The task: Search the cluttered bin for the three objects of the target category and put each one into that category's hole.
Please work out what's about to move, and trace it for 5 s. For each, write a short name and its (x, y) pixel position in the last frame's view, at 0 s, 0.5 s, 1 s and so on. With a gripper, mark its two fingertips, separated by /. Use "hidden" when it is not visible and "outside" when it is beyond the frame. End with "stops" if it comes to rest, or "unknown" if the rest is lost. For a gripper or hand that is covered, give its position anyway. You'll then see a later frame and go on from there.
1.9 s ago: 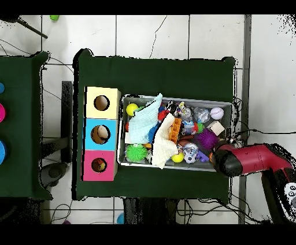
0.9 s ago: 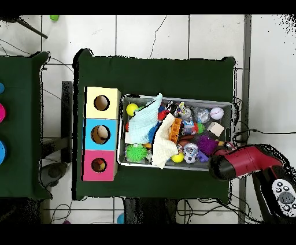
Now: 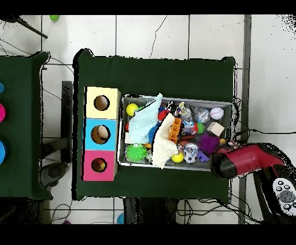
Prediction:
tan plush toy: (222, 143) (222, 143) (221, 144) (220, 150) (215, 152) (201, 153) (187, 156) (171, 153) (163, 151) (162, 150) (159, 140)
purple spiky ball: (209, 144) (209, 144) (208, 145) (207, 149) (203, 151) (189, 152) (174, 154) (158, 151) (150, 150) (149, 149) (145, 140)
small orange basketball: hidden (215, 158) (215, 159) (214, 161) (213, 160) (209, 147) (203, 140) (202, 142) stops
gripper: (224, 144)/(226, 142) (224, 144)/(226, 143) (223, 145)/(225, 144) (223, 156)/(224, 156) (216, 157)/(217, 157) (203, 157)/(203, 157) (187, 161)/(187, 161) (170, 156)/(170, 156) (163, 155)/(163, 155) (164, 155)/(164, 154) (160, 145)/(161, 145)

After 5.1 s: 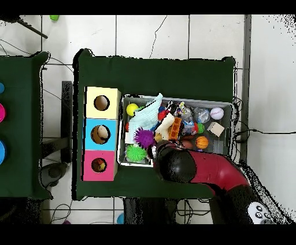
tan plush toy: (158, 138) (158, 129) (156, 123) (155, 122) (154, 122) (154, 122) (154, 122) hidden hidden (154, 122) (154, 122)
purple spiky ball: (144, 138) (145, 128) (143, 123) (143, 124) (142, 124) (142, 124) (142, 124) hidden hidden (142, 124) (142, 124)
gripper: (159, 141)/(160, 141) (161, 127)/(162, 127) (160, 128)/(169, 127) (161, 128)/(171, 127) (162, 123)/(172, 122) (166, 116)/(176, 115) (162, 112)/(172, 112) (144, 110)/(155, 109) (141, 110)/(151, 109) (158, 109)/(168, 109) (160, 109)/(170, 109)

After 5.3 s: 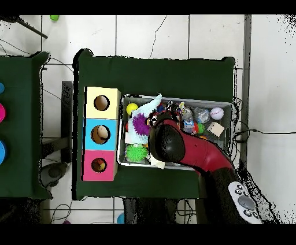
gripper: (159, 109)/(169, 109) (160, 109)/(170, 109) (159, 111)/(168, 110) (156, 111)/(166, 111) (154, 111)/(164, 111) (154, 113)/(163, 112) (151, 117)/(161, 116) (156, 118)/(156, 118) (156, 117)/(156, 117) (153, 116)/(153, 116) (144, 123)/(144, 123)

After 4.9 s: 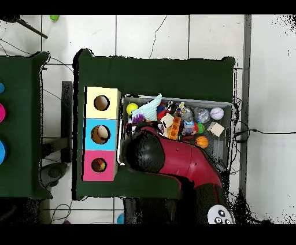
tan plush toy: hidden hidden hidden hidden hidden (108, 173) (96, 180) (90, 185) (96, 184) (99, 184) (99, 184)
gripper: (146, 121)/(146, 121) (132, 133)/(132, 133) (119, 145)/(119, 145) (113, 159)/(113, 159) (113, 162)/(113, 162) (104, 171)/(104, 171) (93, 177)/(93, 177) (86, 183)/(86, 183) (92, 181)/(92, 181) (97, 181)/(97, 181) (98, 179)/(98, 179)

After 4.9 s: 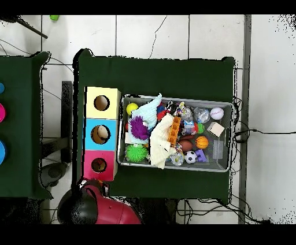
tan plush toy: (99, 184) hidden hidden hidden (110, 159) (110, 158) (106, 158) (104, 158) (103, 160) (99, 168) (95, 169)
gripper: (98, 179)/(98, 179) (96, 174)/(96, 174) (94, 169)/(94, 169) (98, 163)/(98, 163) (110, 154)/(110, 154) (108, 152)/(108, 152) (102, 153)/(102, 153) (101, 153)/(101, 153) (100, 157)/(100, 157) (93, 168)/(93, 168) (88, 169)/(88, 169)

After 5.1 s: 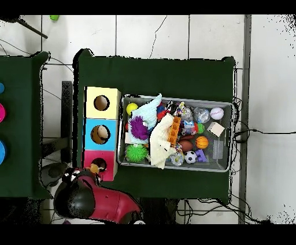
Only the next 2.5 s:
tan plush toy: (94, 169) (99, 166) stops
gripper: (89, 169)/(89, 169) (94, 162)/(94, 162) (95, 161)/(95, 161) (95, 161)/(102, 161) (95, 161)/(104, 161) (96, 161)/(105, 162)

